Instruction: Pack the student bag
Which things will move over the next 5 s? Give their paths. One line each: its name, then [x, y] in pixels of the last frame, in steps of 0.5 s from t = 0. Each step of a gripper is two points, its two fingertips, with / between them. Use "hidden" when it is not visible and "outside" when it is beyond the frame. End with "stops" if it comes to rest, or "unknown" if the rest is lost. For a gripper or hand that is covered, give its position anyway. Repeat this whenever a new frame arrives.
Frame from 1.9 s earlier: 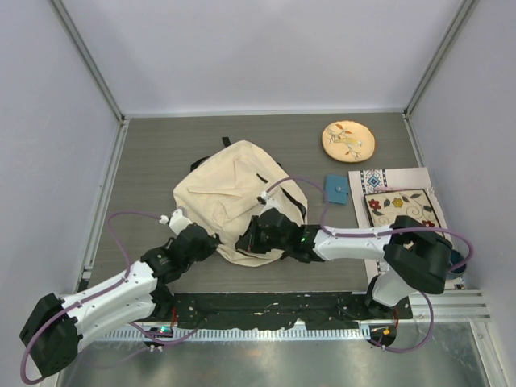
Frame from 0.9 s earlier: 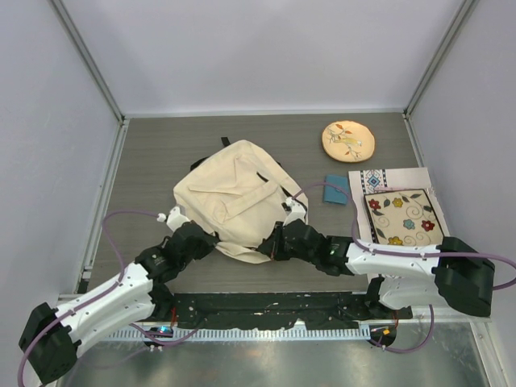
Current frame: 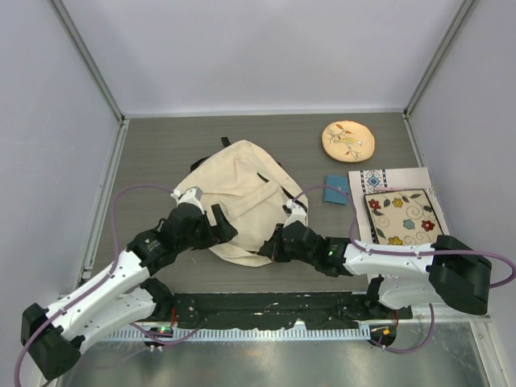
robot's left gripper: [214, 237]/[236, 231] [229, 251]/[245, 236] [236, 251]/[248, 240] [243, 249]/[245, 248] [242, 251]/[254, 240] [242, 254]/[254, 236] [250, 257]/[259, 239] [261, 251]/[262, 249] [256, 249]/[256, 248] [231, 247]/[231, 247] [229, 256]/[240, 237]
robot's right gripper: [262, 249]/[263, 249] [261, 247]/[262, 247] [261, 246]/[261, 246] [262, 247]/[262, 247] [263, 247]/[264, 247] [263, 246]/[264, 246] [265, 246]/[265, 246] [270, 246]/[270, 246] [273, 244]/[273, 244] [281, 238]/[281, 238] [283, 240]/[283, 240]

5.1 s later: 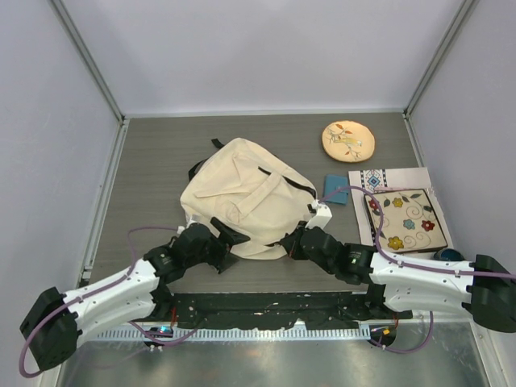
cream backpack: [247, 199] [248, 199] [249, 198] [247, 197] [240, 200] [237, 202] [237, 202] [237, 202] [237, 202] [236, 202] [230, 206]
robot's left gripper: [237, 258]/[248, 237] [255, 253]/[263, 234] [262, 245]/[264, 240] [259, 242]/[259, 241] [228, 240]/[228, 240] [203, 252]/[212, 239] [217, 228]/[237, 218] [243, 259]/[256, 241] [255, 245]/[265, 229] [250, 238]/[250, 237] [217, 247]/[218, 245]

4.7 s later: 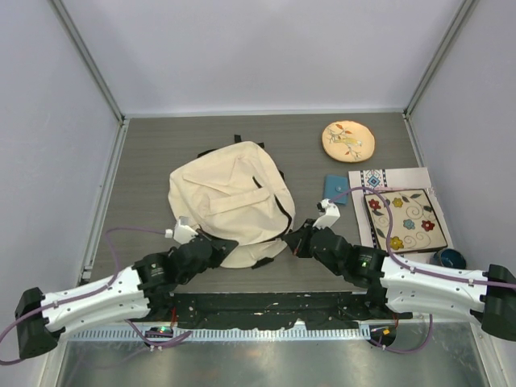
cream backpack: [231, 205] [230, 207] [228, 208] [228, 208] [230, 208] [232, 216] [233, 218] [234, 217] [235, 218] [236, 221] [236, 224]
robot's left gripper: [235, 241]/[235, 241] [204, 249]/[221, 237] [232, 223]/[260, 227] [255, 235]/[277, 252] [260, 249]/[267, 254] [260, 263]/[261, 263] [253, 264]/[261, 267] [262, 240]/[287, 249] [277, 251]/[283, 254] [276, 264]/[277, 264] [273, 267]/[273, 267]
robot's right gripper: [286, 236]/[286, 236] [285, 233]/[286, 233] [285, 233]/[286, 234] [286, 234]/[287, 234] [287, 234]/[288, 234] [289, 233]/[290, 233] [291, 225]/[291, 225] [290, 227]/[291, 227] [294, 230]/[295, 230] [288, 234]/[289, 234] [284, 231]/[285, 231]

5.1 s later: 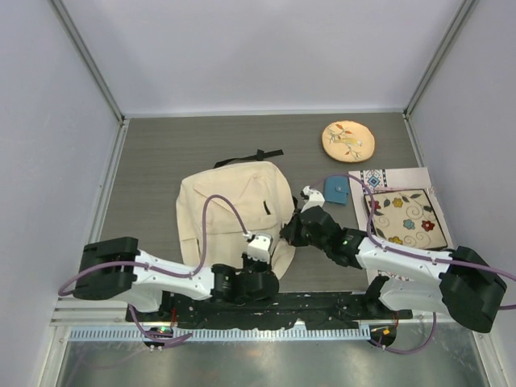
robot's left gripper: [269, 266]/[270, 266] [256, 264]/[257, 264] [248, 255]/[271, 262] [262, 247]/[284, 254] [276, 252]/[279, 253] [276, 252]/[277, 252] [275, 255]/[275, 255] [271, 256]/[271, 256] [254, 242]/[281, 250] [214, 219]/[242, 216] [219, 218]/[247, 215]
robot's right gripper: [283, 231]/[284, 231] [276, 231]/[277, 231] [280, 230]/[280, 230] [285, 232]/[285, 232] [286, 232]/[287, 232] [279, 231]/[280, 231] [282, 224]/[282, 224] [283, 215]/[283, 215] [299, 204]/[299, 204] [306, 219]/[306, 219] [294, 228]/[305, 228]

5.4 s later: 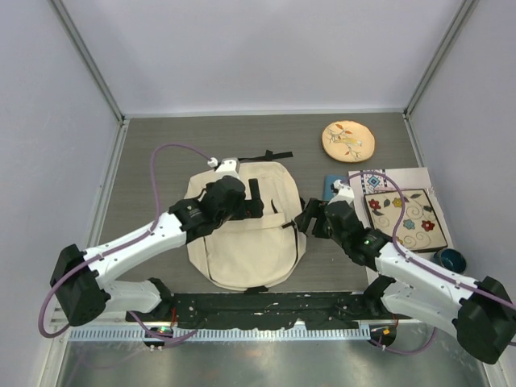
robot's left gripper: [233, 206]/[262, 204] [248, 198]/[276, 195] [264, 201]/[288, 199] [269, 207]/[282, 206] [274, 209]/[276, 209] [270, 210]/[271, 210] [269, 206]/[270, 206] [269, 206]/[269, 206] [260, 208]/[260, 208] [213, 213]/[214, 213] [196, 218]/[206, 215]
robot's right gripper: [296, 219]/[318, 222] [294, 227]/[313, 233] [295, 229]/[314, 235] [296, 228]/[315, 234] [297, 229]/[316, 235] [295, 216]/[310, 221] [281, 212]/[291, 216] [279, 214]/[284, 216] [282, 215]/[283, 215] [283, 215]/[283, 216] [282, 216]/[285, 218]

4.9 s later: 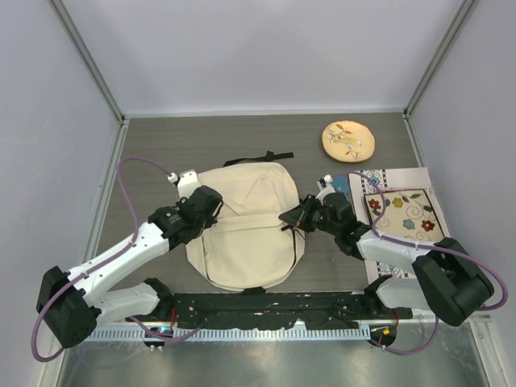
small blue wallet: [336, 189] [336, 189] [336, 189] [336, 189] [336, 189] [333, 185] [328, 177] stops
robot's left gripper: [204, 215]/[205, 215] [181, 223]/[210, 214] [173, 224]/[201, 212] [179, 224]/[208, 215] [183, 224]/[212, 218] [184, 226]/[213, 219] [184, 228]/[213, 220] stops
robot's right gripper: [282, 216]/[283, 217] [296, 195]/[314, 203] [328, 193]/[346, 206] [336, 191]/[353, 207] [340, 193]/[354, 208] [336, 184]/[347, 195] [336, 186]/[336, 186] [337, 208]/[341, 211] [338, 166]/[353, 178] [330, 164]/[345, 174] [329, 165]/[338, 171]

